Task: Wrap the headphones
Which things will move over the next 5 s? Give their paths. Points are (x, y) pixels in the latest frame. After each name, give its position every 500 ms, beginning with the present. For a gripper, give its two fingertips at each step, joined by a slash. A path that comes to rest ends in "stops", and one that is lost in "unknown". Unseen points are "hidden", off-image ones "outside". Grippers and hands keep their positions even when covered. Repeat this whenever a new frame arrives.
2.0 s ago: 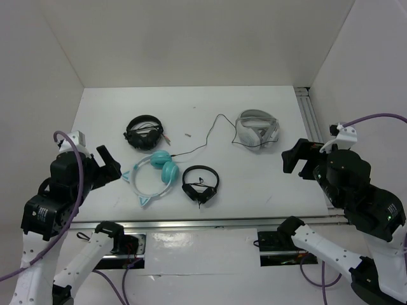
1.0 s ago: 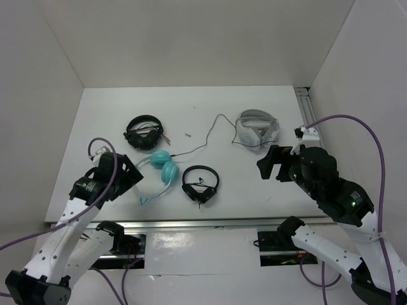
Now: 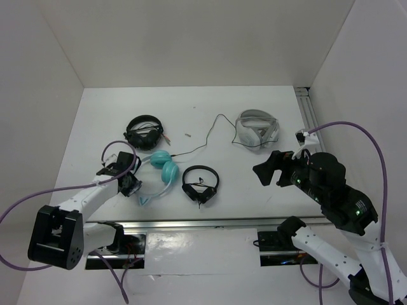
teal cat-ear headphones with black cable: (153, 176) (157, 163) (157, 137) (159, 119) (162, 118) (159, 131) (188, 170) (205, 184) (213, 189) (210, 184) (208, 181)
robot's left gripper: (133, 191)/(137, 188) (136, 189)/(138, 188) (125, 143)/(127, 142) (128, 125)/(130, 124) (131, 124)/(133, 123) (129, 133)/(131, 133) (161, 156)/(163, 156) (186, 165)/(188, 167) (197, 167)/(198, 169) (193, 166)/(194, 168) (182, 161)/(184, 162)
robot's right gripper: (254, 166)/(275, 163) (250, 166)/(270, 160) (230, 172)/(244, 157) (219, 154)/(233, 139) (221, 146)/(222, 145) (245, 131)/(245, 131) (242, 126)/(242, 126) (226, 137)/(226, 137) (219, 147)/(219, 147) (219, 148)/(219, 148) (211, 145)/(212, 145)

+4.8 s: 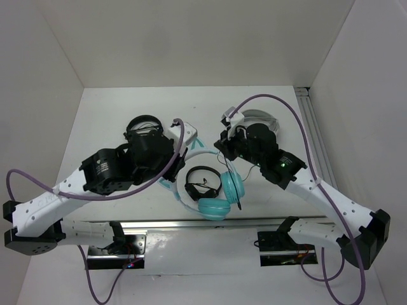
teal cat-ear headphones with black cable: (206, 182) (211, 179) (201, 131) (184, 81) (178, 75) (200, 83) (194, 106) (188, 122) (199, 149) (204, 164) (203, 159)
robot's left gripper: (183, 162)/(185, 163) (186, 155)/(187, 156) (166, 120)/(169, 121) (138, 78)/(141, 77) (138, 83)/(141, 82) (168, 85)/(170, 85) (162, 105)/(164, 105) (157, 115)/(159, 116) (176, 142)/(178, 143) (175, 152)/(177, 153) (168, 136)/(171, 138)
robot's right gripper: (215, 143)/(215, 143) (196, 153)/(202, 146) (190, 158)/(193, 155) (194, 160)/(194, 160) (193, 167)/(193, 167) (210, 151)/(210, 151) (210, 150)/(210, 150) (205, 139)/(205, 139) (231, 114)/(231, 114) (219, 120)/(219, 120) (210, 119)/(213, 116)

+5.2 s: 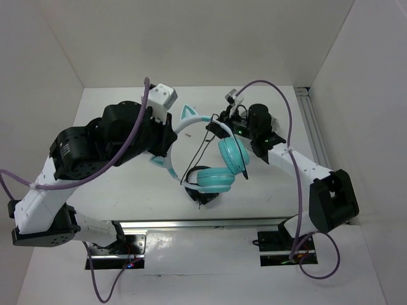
teal cat-ear headphones with black cable: (204, 154) (205, 146) (205, 138) (199, 129) (165, 89) (169, 107) (181, 140) (197, 172) (198, 169) (195, 166) (192, 172)
robot's left gripper: (174, 134)/(176, 135) (172, 131)/(174, 131) (171, 126)/(173, 127) (166, 124)/(168, 125) (130, 97)/(132, 96) (135, 116)/(137, 115) (167, 140)/(169, 140) (171, 157)/(173, 158) (174, 157)/(176, 158) (168, 153)/(170, 153) (169, 155)/(171, 156)
robot's right gripper: (206, 126)/(208, 124) (203, 127)/(206, 124) (202, 134)/(205, 132) (204, 138)/(204, 137) (196, 155)/(197, 154) (182, 179)/(184, 178) (198, 147)/(199, 145) (214, 146)/(215, 145) (209, 141)/(210, 140) (212, 139)/(216, 136) (209, 140)/(215, 134)

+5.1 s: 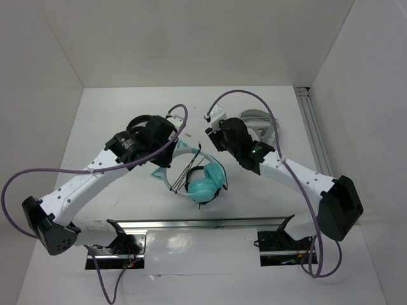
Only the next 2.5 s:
teal cat-ear headphones with black cable: (192, 173) (186, 170) (160, 174) (151, 174) (148, 175) (147, 177)
robot's left gripper: (169, 159)/(170, 160) (162, 159)/(163, 160) (132, 178)/(134, 177) (126, 190)/(127, 189) (123, 192)/(132, 184) (113, 169)/(133, 155)
robot's right gripper: (214, 137)/(221, 132) (218, 136)/(231, 129) (221, 129)/(241, 121) (209, 138)/(229, 127) (207, 140)/(227, 129) (210, 134)/(235, 125)

